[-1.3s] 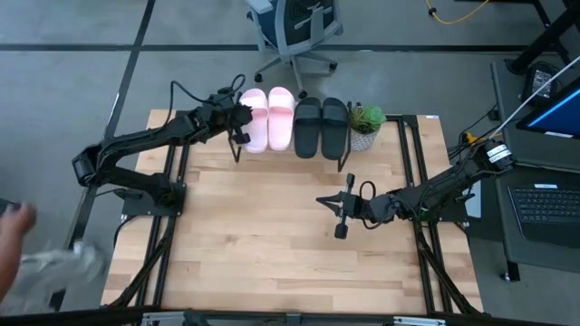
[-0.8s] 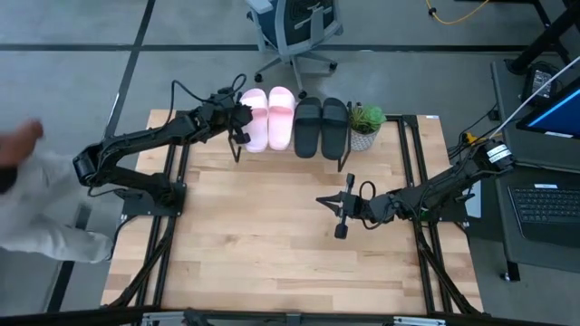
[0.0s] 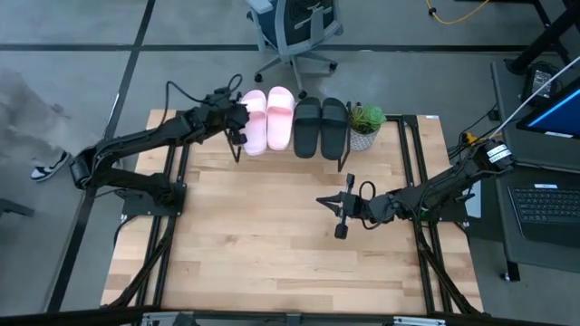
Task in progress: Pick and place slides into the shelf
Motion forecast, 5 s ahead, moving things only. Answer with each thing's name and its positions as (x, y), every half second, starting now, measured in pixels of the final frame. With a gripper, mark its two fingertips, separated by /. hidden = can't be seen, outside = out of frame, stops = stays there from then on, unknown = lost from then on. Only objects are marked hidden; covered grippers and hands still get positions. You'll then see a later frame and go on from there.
robot's left gripper: (247, 107)/(249, 113) (240, 114)/(242, 120) (236, 150)/(237, 155) (232, 170)/(233, 170) (220, 172)/(220, 172) (222, 180)/(222, 180) (230, 181)/(230, 181) stops
robot's right gripper: (317, 200)/(317, 200) (317, 200)/(317, 200) (316, 205)/(316, 204) (316, 217)/(316, 216) (315, 220)/(315, 220) (328, 197)/(328, 196) (336, 194)/(336, 193) (350, 183)/(350, 183) (354, 183)/(354, 183) stops

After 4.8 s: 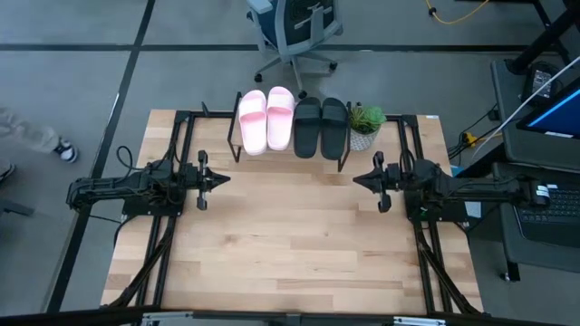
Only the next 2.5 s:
robot's right gripper: (354, 180)/(354, 180) (362, 186)/(362, 185) stops

